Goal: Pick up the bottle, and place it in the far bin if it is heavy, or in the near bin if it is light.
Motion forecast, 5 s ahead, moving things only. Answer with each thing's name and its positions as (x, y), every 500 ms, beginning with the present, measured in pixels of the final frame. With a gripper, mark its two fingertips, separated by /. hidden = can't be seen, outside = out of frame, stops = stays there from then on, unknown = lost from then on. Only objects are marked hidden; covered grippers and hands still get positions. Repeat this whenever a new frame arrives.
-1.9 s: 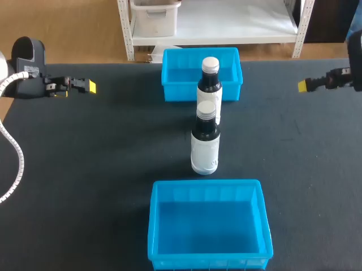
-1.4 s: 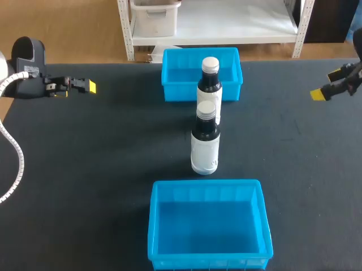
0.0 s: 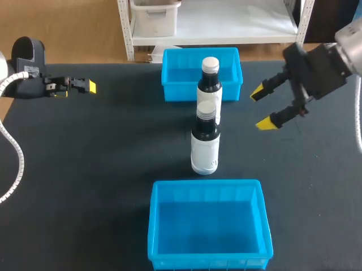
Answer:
dark bottle with white label and cap: (205, 139) (205, 139) (205, 139) (205, 139) (205, 139) (205, 139) (205, 139) (205, 139) (213, 131) (227, 120) (240, 108)
robot's right gripper: (258, 126)/(253, 99) (238, 129)/(232, 102) (222, 133)/(218, 107) (213, 134)/(209, 109) (207, 136)/(203, 111) (203, 136)/(200, 111) (201, 133)/(199, 115) (200, 129)/(198, 117) (202, 126)/(200, 114) (213, 110)/(212, 97) (234, 98)/(232, 85)

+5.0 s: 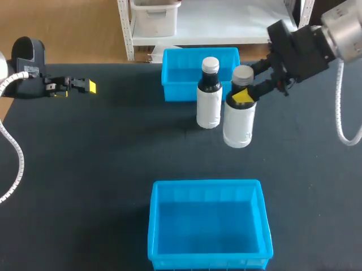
dark bottle with white label and cap: (240, 108) (260, 106) (278, 103) (292, 95) (287, 75) (271, 49) (247, 31) (215, 31) (195, 41) (187, 49) (184, 53)
robot's right gripper: (234, 98)/(232, 85) (256, 94)/(255, 82) (273, 92)/(272, 80) (288, 86)/(287, 73) (297, 59)/(296, 47) (278, 29)/(278, 17) (241, 17)/(242, 7) (206, 18)/(208, 9) (185, 29)/(188, 20) (179, 39)/(182, 30) (176, 42)/(180, 33)

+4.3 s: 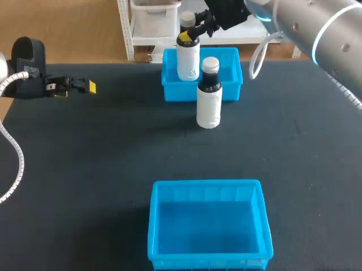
dark bottle with white label and cap: (188, 47) (184, 53) stops
robot's right gripper: (181, 37)/(184, 28) (176, 41)/(180, 32) (176, 43)/(180, 34) (178, 45)/(186, 30) (215, 46)/(220, 30) (257, 48)/(255, 33) (258, 68)/(252, 52) (235, 79)/(230, 61) (221, 85)/(218, 66) (210, 88)/(207, 69) (206, 87)/(203, 71)

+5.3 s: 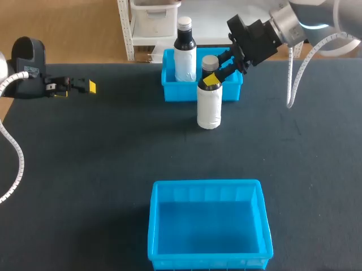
dark bottle with white label and cap: (210, 94) (230, 83) (256, 74) (298, 70) (316, 76) (294, 103) (246, 140) (200, 177) (183, 192) (187, 195) (186, 197)
robot's right gripper: (205, 82)/(204, 74) (214, 75)/(213, 66) (252, 59)/(251, 50) (298, 54)/(296, 45) (321, 59)/(317, 48) (297, 88)/(291, 73) (243, 133)/(237, 114) (194, 176)/(185, 156) (180, 186)/(171, 169) (183, 192)/(174, 176) (184, 194)/(174, 179)

